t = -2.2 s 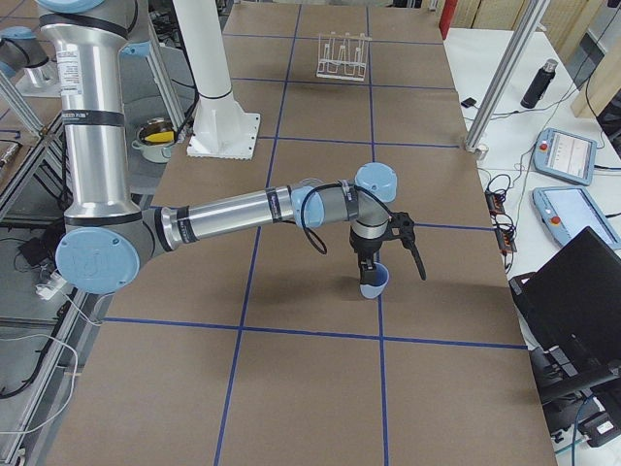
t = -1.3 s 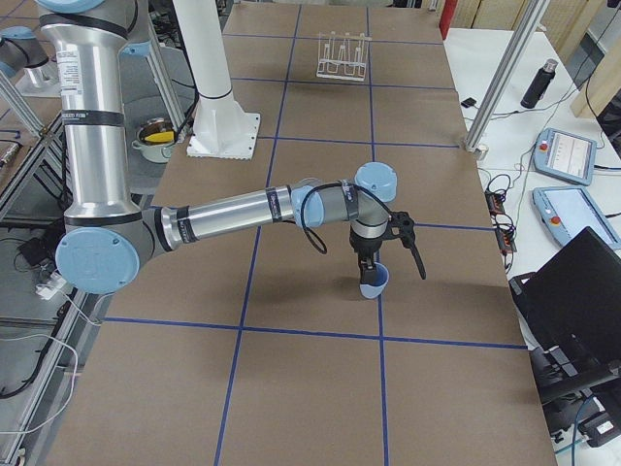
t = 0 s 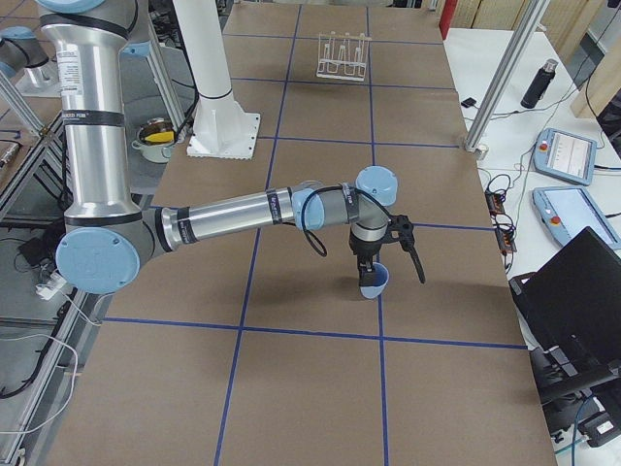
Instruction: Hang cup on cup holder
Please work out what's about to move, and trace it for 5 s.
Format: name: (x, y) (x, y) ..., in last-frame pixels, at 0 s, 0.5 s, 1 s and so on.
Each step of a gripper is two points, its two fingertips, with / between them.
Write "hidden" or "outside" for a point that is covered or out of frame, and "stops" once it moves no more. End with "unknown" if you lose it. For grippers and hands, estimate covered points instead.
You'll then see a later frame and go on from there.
light blue cup: (374, 281) (374, 281) (374, 281) (374, 281) (374, 281) (374, 281) (374, 281) (374, 280) (374, 277) (375, 248) hidden
robot's left gripper: outside outside outside outside outside outside outside outside outside outside outside/(360, 0)
robot's right gripper: (357, 255)/(363, 284) (360, 254)/(366, 283) (370, 260)/(375, 289) (374, 257)/(378, 286) (373, 263)/(378, 292) (375, 266)/(379, 294) (375, 274)/(379, 303) (371, 280)/(376, 305) (376, 285)/(377, 291) (382, 264)/(382, 265) (375, 206)/(375, 208)

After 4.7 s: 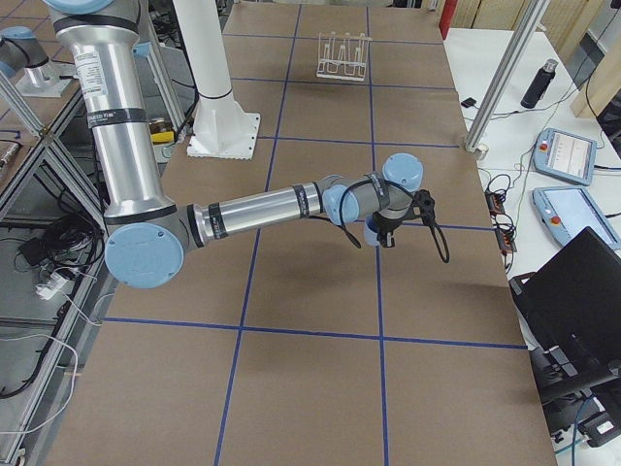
light blue cup: (376, 229) hidden hidden hidden (365, 69) (358, 64) (347, 56) (340, 51) (334, 48) (330, 45) (325, 43)
robot's left gripper: outside (369, 1)/(366, 8) (372, 18)/(371, 22) (374, 21)/(373, 25) (369, 36)/(370, 35) (357, 46)/(362, 36) (336, 55)/(344, 36) (329, 55)/(337, 35) (324, 52)/(332, 29) (319, 53)/(327, 27) (320, 49)/(329, 23)
robot's right gripper: (380, 238)/(380, 240) (372, 186)/(372, 187) (375, 140)/(375, 142) (372, 116)/(371, 117) (363, 90)/(362, 91) (352, 76)/(351, 77) (342, 67)/(341, 68) (336, 63)/(335, 64) (329, 58)/(329, 59) (324, 51)/(323, 52) (320, 52)/(319, 54)

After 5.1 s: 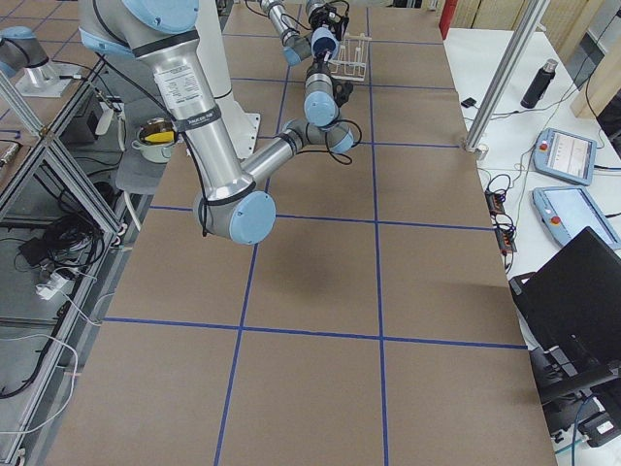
light blue cup: (324, 43) (324, 44) (323, 46) (322, 46) (325, 47) (333, 47) (342, 47) (373, 32) (385, 22) (390, 14) (391, 10)
robot's left gripper: (321, 49)/(329, 22) (317, 51)/(326, 25) (314, 55)/(323, 29) (314, 56)/(324, 30) (315, 55)/(323, 32) (316, 55)/(323, 35) (330, 52)/(336, 32) (366, 37)/(370, 21) (389, 3)/outside outside (386, 2)/(388, 0)
robot's right gripper: (318, 54)/(318, 55) (317, 57)/(316, 58) (317, 59)/(317, 60) (317, 59)/(316, 60) (318, 57)/(315, 62) (325, 50)/(313, 71) (338, 60)/(327, 86) (346, 96)/(341, 124) (358, 124)/(355, 153) (378, 165)/(380, 195) (393, 204)/(400, 232)

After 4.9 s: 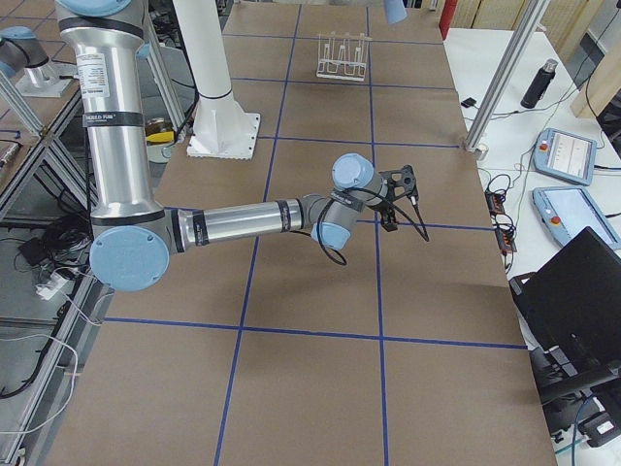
light blue cup: (394, 8) (382, 15) (371, 23) (362, 30) (361, 35) (360, 39) (360, 44) (359, 48) (358, 52) (357, 57) (356, 61)
robot's left gripper: (389, 1)/outside (379, 5)/(381, 6) (365, 13)/(369, 17) (359, 21)/(362, 26) (359, 26)/(363, 31) (358, 30)/(362, 36) (358, 34)/(362, 40) (357, 38)/(360, 44) (357, 39)/(360, 45) (357, 35)/(360, 42) (359, 20)/(361, 26)
robot's right gripper: (390, 194)/(396, 223) (395, 224)/(405, 252) (399, 221)/(410, 249) (397, 210)/(405, 238) (395, 206)/(402, 234) stops

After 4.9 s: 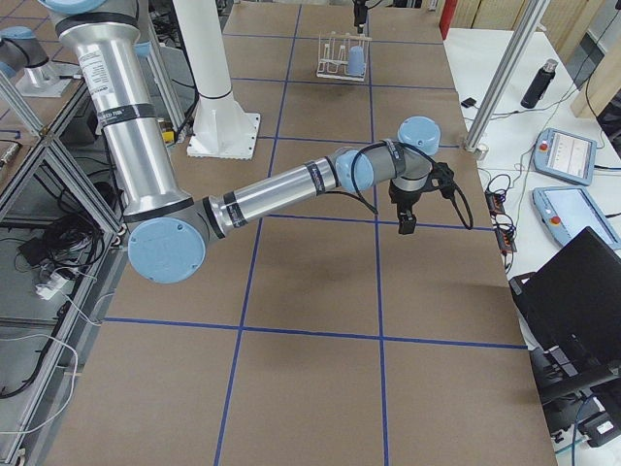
robot's left gripper: (356, 26)/(359, 33) (373, 1)/(370, 10) outside outside/(371, 1) stops
robot's right gripper: (395, 203)/(402, 231) (399, 209)/(407, 237) (386, 223)/(391, 253) (358, 230)/(364, 260) (354, 235)/(360, 264) (358, 239)/(365, 267) (361, 232)/(368, 259) (357, 237)/(365, 263) (358, 234)/(367, 260) stops

